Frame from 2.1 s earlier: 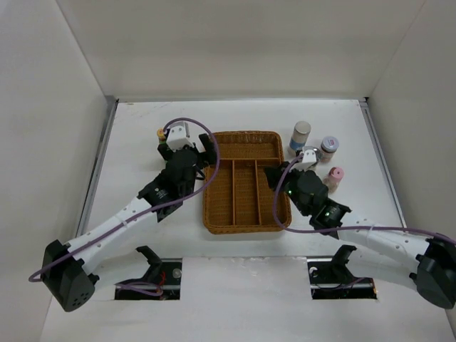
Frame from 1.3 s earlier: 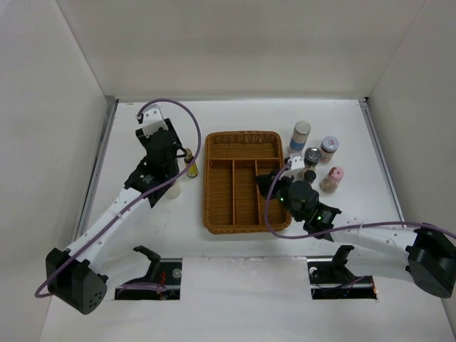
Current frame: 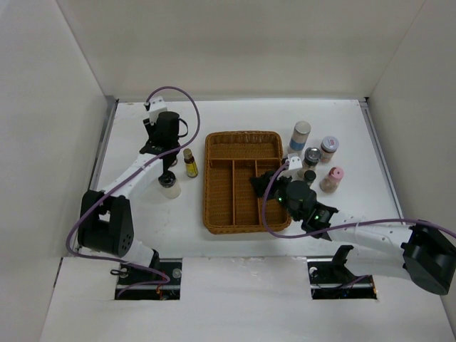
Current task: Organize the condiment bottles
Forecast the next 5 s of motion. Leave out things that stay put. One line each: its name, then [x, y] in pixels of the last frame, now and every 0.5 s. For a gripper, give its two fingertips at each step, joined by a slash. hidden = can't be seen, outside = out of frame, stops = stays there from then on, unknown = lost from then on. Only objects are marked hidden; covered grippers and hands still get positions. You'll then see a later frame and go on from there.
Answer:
red sauce bottle with yellow cap: [165, 148] [173, 133] [216, 119] [223, 131] [225, 140] stops
small yellow-label bottle: [190, 163] [190, 163] [190, 163] [190, 163] hidden hidden hidden hidden [194, 160] [214, 161] [223, 171]
robot's left gripper: [157, 133]/[165, 130] [157, 108]/[166, 105] [204, 93]/[214, 92] [216, 110]/[225, 110] [217, 122]/[231, 122] [200, 116]/[224, 114] [181, 143]/[198, 141] [180, 154]/[192, 152] [182, 153]/[190, 152] [201, 150]/[209, 150] [215, 160]/[224, 161]
robot's right gripper: [250, 178]/[260, 176] [249, 178]/[261, 175] [255, 174]/[267, 172] [257, 173]/[268, 172] stops

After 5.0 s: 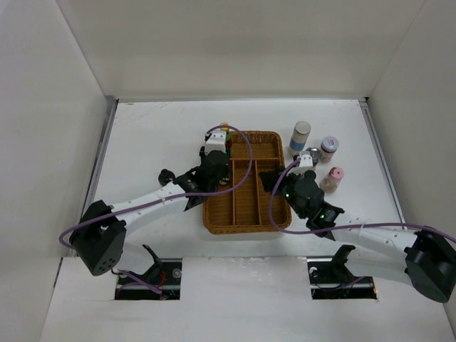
white shaker with black cap: [170, 185] [170, 185] hidden hidden hidden hidden hidden hidden hidden [220, 199] [220, 199]
robot's left gripper: [215, 160]/[224, 161] [208, 155]/[228, 156] [161, 166]/[185, 159] [160, 182]/[182, 175] [157, 180]/[173, 174] [164, 177]/[180, 174] [201, 184]/[218, 186] [211, 190]/[226, 193] [200, 173]/[227, 176] [165, 164]/[189, 157] [167, 167]/[190, 160]
robot's right gripper: [260, 172]/[267, 171] [261, 171]/[268, 170] [259, 171]/[269, 170] [258, 171]/[270, 170] [258, 172]/[269, 171] [258, 172]/[269, 171] [258, 172]/[270, 171] [266, 169]/[268, 169] [273, 144]/[289, 146] [300, 121]/[324, 127] [292, 132]/[314, 134]

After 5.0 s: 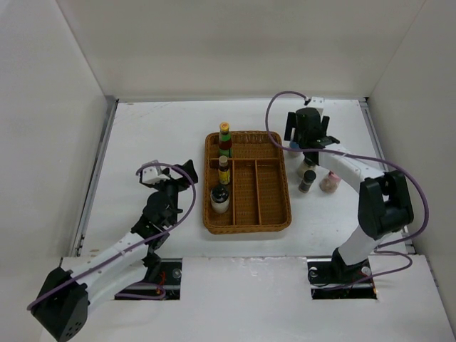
tall blue-label shaker: [299, 140] [276, 131] [252, 125] [248, 136] [247, 143] stops
grinder with shiny dark lid: [310, 161] [310, 161] [310, 161] [310, 161] [310, 161] [310, 161] [310, 161] [309, 160] [304, 155] [280, 137] [269, 144]
robot's right gripper: [292, 132]/[314, 134] [293, 125]/[309, 127] [250, 118]/[267, 116] [243, 137]/[258, 135] [235, 141]/[256, 137] [302, 129]/[310, 132] [304, 155]/[327, 162] [301, 153]/[322, 159] [304, 143]/[321, 148] [274, 121]/[291, 123] [263, 135]/[279, 137]

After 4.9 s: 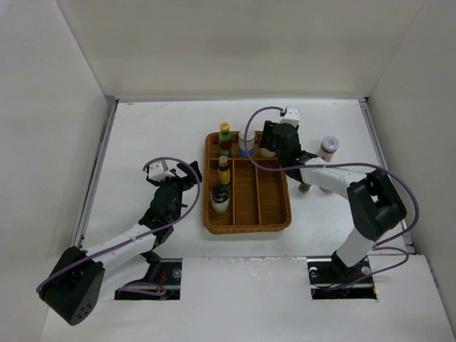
short jar with white lid: [328, 149] [328, 149] [328, 149] [328, 149] [326, 150] hidden [269, 175] stops
robot's right gripper: [263, 134]/[279, 136] [263, 130]/[284, 133] [326, 135]/[345, 146] [322, 139]/[341, 149] [323, 142]/[338, 149] [282, 154]/[299, 155] [263, 172]/[280, 171] [258, 162]/[278, 161] [307, 151]/[325, 159] [304, 170]/[322, 176] [306, 170]/[317, 174]

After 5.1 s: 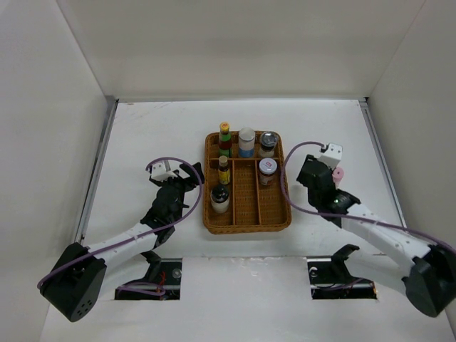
spice jar with pink cap: [332, 180] [332, 180] [332, 180] [332, 180] hidden hidden hidden [301, 185] [280, 205] [273, 209] [273, 209]
robot's left gripper: [177, 169]/[199, 162] [177, 169]/[199, 162] [176, 169]/[198, 162] [176, 169]/[197, 162] [177, 168]/[197, 161] [176, 168]/[196, 161] [178, 170]/[198, 164] [173, 171]/[193, 163] [169, 172]/[191, 163] [168, 171]/[190, 160] [168, 166]/[191, 154]
robot's right gripper: [304, 167]/[316, 170] [271, 177]/[283, 177] [263, 183]/[274, 181] [264, 179]/[283, 178] [307, 157]/[329, 166] [333, 164]/[352, 177] [329, 168]/[340, 175] [301, 178]/[314, 181] [275, 197]/[289, 196] [264, 203]/[284, 199] [283, 173]/[306, 175]

